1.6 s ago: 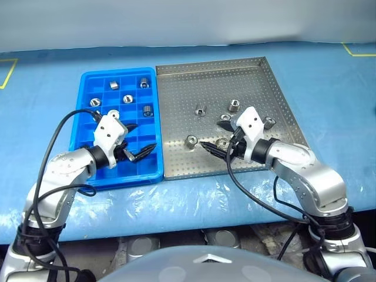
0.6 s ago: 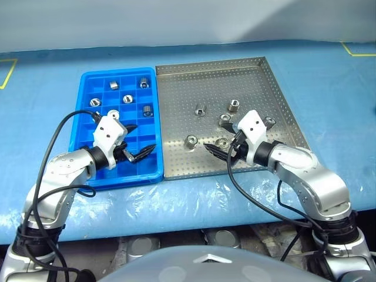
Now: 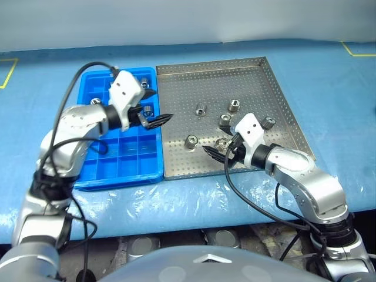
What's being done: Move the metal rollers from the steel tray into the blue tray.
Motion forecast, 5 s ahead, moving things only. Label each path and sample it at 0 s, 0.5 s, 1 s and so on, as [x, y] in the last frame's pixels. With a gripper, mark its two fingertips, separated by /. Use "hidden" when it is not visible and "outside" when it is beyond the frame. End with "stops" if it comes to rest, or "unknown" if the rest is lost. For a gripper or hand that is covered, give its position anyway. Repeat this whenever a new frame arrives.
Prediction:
metal roller: [200, 110] [187, 109] [174, 104] [151, 89] [94, 103] [93, 132] [85, 137] [78, 142] [73, 145] [81, 140] hidden
metal roller: [191, 142] [180, 142] [172, 142] [175, 142] [189, 141] [191, 142] [185, 142] [179, 142] [180, 135] [124, 93] [111, 130]
metal roller: [225, 120] [212, 118] [201, 116] [206, 117] [223, 119] [225, 120] [217, 118] [209, 117] [208, 116] [214, 118] [223, 119]
metal roller: [222, 144] [211, 142] [202, 140] [203, 140] hidden hidden hidden [209, 141] [208, 140] [213, 142] hidden
metal roller: [234, 106] [219, 103] [208, 101] [214, 102] [231, 105] [234, 106] [226, 104] [217, 102] [216, 102] [223, 103] [231, 105]
metal roller: [269, 123] [254, 117] [243, 112] [248, 114] [266, 121] [268, 123] [259, 119] [251, 115] [250, 115] [257, 118] [265, 122]
left gripper: [157, 92]/[173, 115] [170, 99]/[181, 112] [177, 100]/[184, 106] [150, 84]/[160, 89] [89, 100]/[102, 98] [83, 122]/[99, 120] [131, 123]/[145, 133] [179, 125]/[191, 145] [179, 129]/[186, 140] [117, 89]/[135, 89] [102, 122]/[123, 120]
right gripper: [202, 146]/[219, 128] [204, 147]/[223, 129] [204, 147]/[225, 129] [191, 143]/[211, 124] [167, 143]/[184, 121] [168, 145]/[185, 123] [187, 143]/[206, 124] [205, 142]/[226, 125] [205, 140]/[226, 123] [181, 140]/[200, 120] [172, 145]/[189, 122]

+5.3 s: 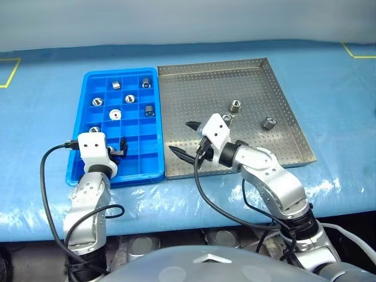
metal roller: [95, 132] [90, 135] [65, 153] [56, 161] [62, 155] hidden [108, 125] hidden hidden [66, 152] [82, 140]
metal roller: [109, 152] hidden [85, 169] [76, 176] [87, 167] [115, 149] [122, 145] hidden hidden [85, 168] [99, 158]
metal roller: [226, 120] [222, 119] [197, 115] [189, 113] [168, 104] [98, 120] [89, 159] hidden hidden [67, 191] [80, 177]
metal roller: hidden [220, 143] [200, 139] [192, 138] [197, 139] hidden hidden hidden hidden [200, 140] [213, 142]
metal roller: [235, 106] [231, 105] [205, 100] [195, 100] [208, 101] [241, 107] [250, 110] [246, 109] [218, 103] [206, 100] [223, 103]
metal roller: [269, 123] [265, 122] [239, 111] [229, 108] [242, 113] [275, 126] [284, 131] [280, 129] [252, 117] [239, 112] [257, 118]
left gripper: [99, 139]/[124, 137] [135, 85]/[167, 93] [194, 96]/[214, 107] [190, 104]/[201, 114] [163, 99]/[177, 104] [91, 118]/[110, 115] [82, 156]/[99, 155] [115, 116]/[149, 118] [158, 112]/[182, 124] [178, 115]/[196, 134] [164, 131]/[185, 148]
right gripper: [169, 146]/[186, 123] [200, 139]/[220, 122] [215, 140]/[241, 128] [213, 140]/[239, 128] [198, 137]/[221, 122] [161, 142]/[177, 119] [147, 153]/[159, 125] [170, 148]/[186, 123] [192, 143]/[213, 125] [201, 139]/[223, 124] [205, 148]/[217, 133]

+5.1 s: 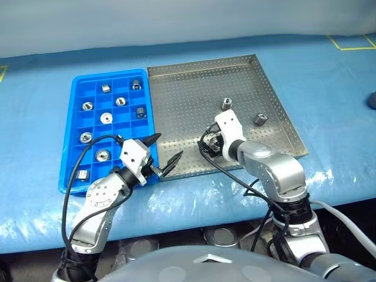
metal roller: [86, 137] [88, 137] [100, 129] [115, 122] [106, 127] [97, 131] [94, 133] [99, 130] [103, 128] [100, 129] [90, 135]
metal roller: [102, 156] [103, 155] [115, 149] [127, 142] [119, 146] hidden [109, 152] [113, 149] [116, 147] [115, 148] hidden
metal roller: [82, 175] [83, 173] hidden [106, 156] hidden [92, 167] [89, 170] hidden hidden hidden [86, 172]
metal roller: [215, 142] [214, 143] [157, 103] [146, 118] [141, 124] [135, 128] [132, 129] [136, 127] [140, 126] [139, 127] [129, 130]
metal roller: [226, 104] [228, 104] [242, 108] [258, 114] hidden hidden hidden [167, 91] [152, 139] [156, 145] [148, 147]
metal roller: [260, 119] [262, 120] [276, 127] [292, 136] [282, 130] [273, 126] [270, 124] [275, 126] [279, 129] [277, 127] hidden
left gripper: [161, 134]/[183, 151] [159, 126]/[182, 146] [105, 132]/[136, 140] [85, 139]/[121, 140] [111, 127]/[143, 134] [137, 120]/[165, 132] [154, 122]/[180, 136] [120, 129]/[149, 137] [105, 140]/[136, 146] [119, 126]/[149, 136] [135, 120]/[163, 132]
right gripper: [206, 150]/[216, 135] [209, 149]/[217, 136] [152, 110]/[160, 96] [140, 125]/[149, 112] [197, 93]/[221, 90] [227, 91]/[251, 94] [228, 104]/[243, 105] [163, 98]/[172, 85] [147, 145]/[154, 130] [171, 110]/[186, 93] [251, 105]/[287, 112]

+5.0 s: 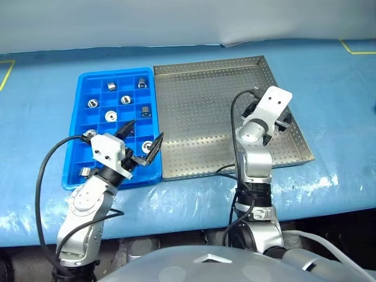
metal roller: [90, 135] [87, 137] [87, 137] [90, 135] hidden [60, 156] [38, 179] [19, 203] [13, 211] [13, 211] [30, 187]
metal roller: hidden hidden hidden hidden hidden [81, 172] [62, 193] [47, 213] [42, 221] [41, 221] [56, 199]
metal roller: [86, 172] [83, 175] [83, 175] [86, 172] hidden [63, 197] [46, 221] [34, 245] [29, 254] [29, 253] [41, 229]
metal roller: [129, 130] [126, 131] [126, 131] [129, 130] hidden hidden [74, 163] [61, 175] [55, 182] [54, 182] [72, 164]
metal roller: [148, 147] [145, 148] [145, 148] [148, 147] [149, 147] [129, 155] [106, 169] [90, 182] [85, 186] [84, 186] hidden
metal roller: hidden [276, 126] [284, 129] [287, 132] [288, 132] [261, 119] [230, 107] [210, 103] [203, 104] [201, 102] [147, 61]
left gripper: [135, 120]/[163, 132] [137, 123]/[164, 135] [136, 126]/[163, 137] [135, 127]/[161, 140] [139, 93]/[165, 106] [183, 81]/[201, 98] [211, 90]/[224, 108] [213, 99]/[221, 112] [207, 101]/[212, 112] [200, 97]/[207, 107] [141, 59]/[159, 62]
right gripper: [251, 105]/[287, 112] [264, 120]/[280, 126] [273, 125]/[288, 132] [251, 107]/[275, 121] [228, 89]/[254, 89] [242, 110]/[274, 111] [243, 129]/[275, 130] [247, 132]/[280, 135] [246, 127]/[278, 130] [244, 127]/[277, 130] [215, 116]/[245, 111]

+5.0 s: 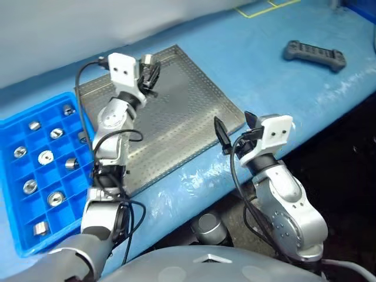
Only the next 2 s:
metal roller: [30, 187] [72, 152] [97, 131] stops
metal roller: [56, 199] [91, 168] [112, 150] stops
metal roller: [41, 229] hidden hidden hidden [90, 170]
metal roller: [72, 164] [112, 141] [135, 128] stops
metal roller: [147, 61] [124, 107] [116, 145] [124, 156] [133, 166]
left gripper: [141, 59]/[159, 62] [117, 105]/[135, 108] [106, 138]/[124, 143] [101, 124]/[126, 132] [96, 110]/[128, 120]
right gripper: [215, 116]/[245, 111] [181, 129]/[202, 113] [160, 139]/[177, 117] [166, 136]/[185, 115] [173, 133]/[192, 114]

